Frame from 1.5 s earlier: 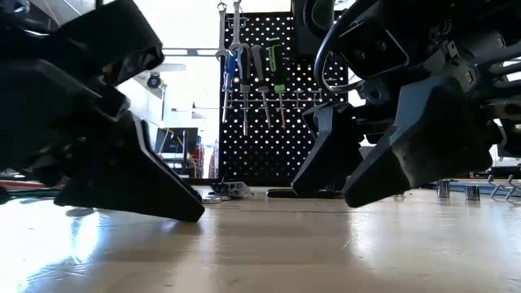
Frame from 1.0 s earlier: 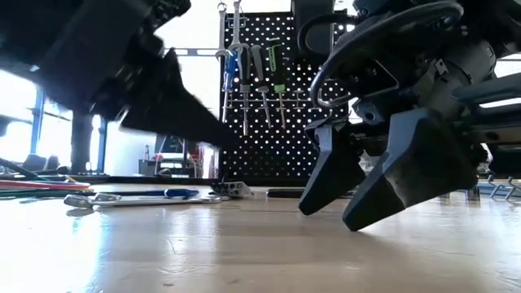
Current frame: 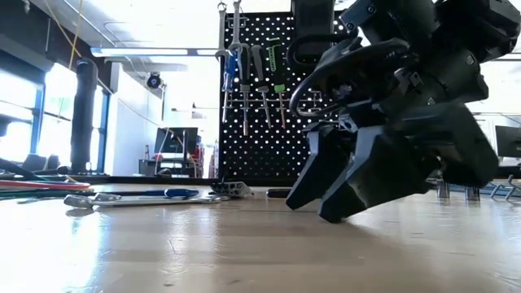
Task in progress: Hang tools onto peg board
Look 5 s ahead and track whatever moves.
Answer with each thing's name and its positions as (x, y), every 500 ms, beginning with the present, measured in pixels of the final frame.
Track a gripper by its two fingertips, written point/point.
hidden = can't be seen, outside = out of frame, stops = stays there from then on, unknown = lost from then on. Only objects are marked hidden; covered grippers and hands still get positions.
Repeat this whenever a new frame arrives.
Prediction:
robot's left gripper: outside outside outside outside outside outside outside outside outside (239, 69)/(227, 65) (246, 94)/(238, 90)
robot's right gripper: (316, 222)/(293, 209) (296, 214)/(283, 204) (293, 212)/(281, 203) (293, 213)/(281, 204) (290, 210)/(279, 201) (286, 203)/(277, 194) (302, 140)/(295, 136) (371, 116)/(365, 114) (440, 135)/(442, 133) (443, 165)/(450, 159) (436, 193)/(448, 187)

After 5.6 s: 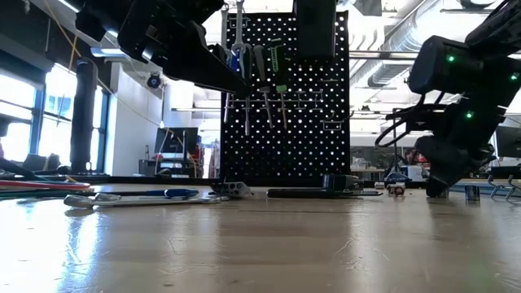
chrome socket: (443, 189) (424, 171) hidden hidden hidden hidden hidden hidden hidden hidden hidden
robot's right gripper: (432, 197)/(435, 196) (414, 178)/(416, 177) (369, 110)/(371, 112) (340, 8)/(341, 11) outside outside outside outside outside outside outside

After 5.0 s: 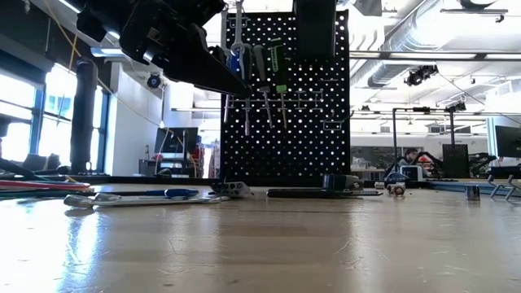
robot's left gripper: (248, 92)/(242, 89) (248, 93)/(242, 89) (248, 109)/(241, 107) (252, 129)/(245, 129) (261, 117)/(256, 116) (262, 116)/(257, 114) (262, 116)/(257, 114) stops
robot's right gripper: outside outside (394, 115)/(397, 116) (435, 172)/(442, 170) (465, 188)/(473, 186) (467, 197)/(473, 196) (455, 189)/(458, 189) (378, 100)/(380, 102) outside outside outside

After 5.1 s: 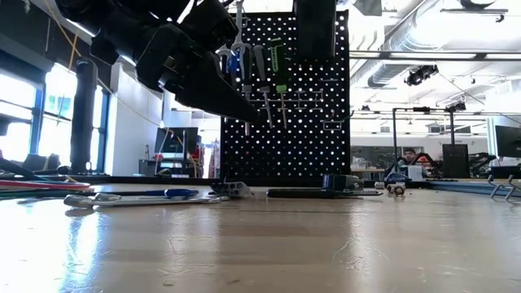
robot's right gripper: outside (309, 0)/(310, 4) outside/(313, 9) outside outside (383, 10)/(385, 20) (395, 141)/(396, 141) (392, 178)/(396, 174) (397, 194)/(401, 191) (402, 198)/(406, 196) (407, 199)/(407, 198)

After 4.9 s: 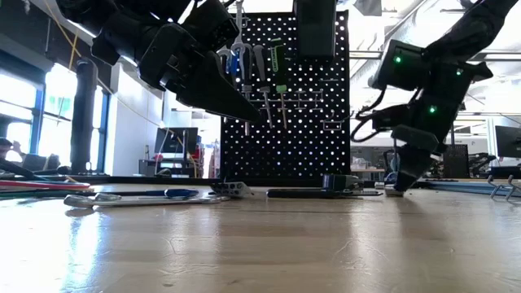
chrome socket: (394, 191) (396, 191) (391, 191) (381, 190) (374, 188) (369, 188) (367, 188) hidden hidden hidden hidden
robot's right gripper: (407, 199)/(407, 198) (402, 188)/(402, 188) (397, 190)/(398, 190) (396, 199)/(397, 199) (389, 196)/(389, 196) (401, 192)/(401, 192) (379, 184)/(385, 183) (369, 201)/(376, 198) (379, 206)/(383, 204) (372, 183)/(375, 183) (343, 53)/(342, 61)

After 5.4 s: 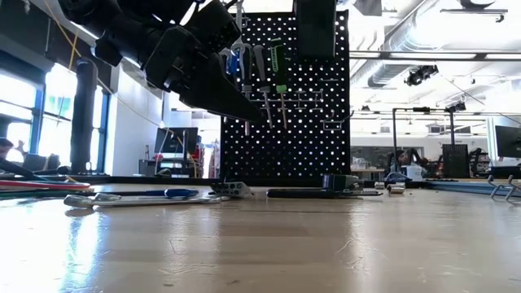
robot's left gripper: (263, 119)/(259, 117) (263, 121)/(260, 119) (261, 124)/(258, 122) (260, 126)/(256, 124) (260, 125)/(257, 123) (260, 126)/(256, 124) (275, 101)/(273, 97) (280, 93)/(280, 89) (293, 122)/(293, 119) (323, 132)/(325, 129) (322, 134)/(323, 132)
robot's right gripper: outside outside outside outside outside outside outside (370, 33)/(368, 43) (395, 111)/(395, 116) (398, 165)/(406, 168) (395, 168)/(404, 172)

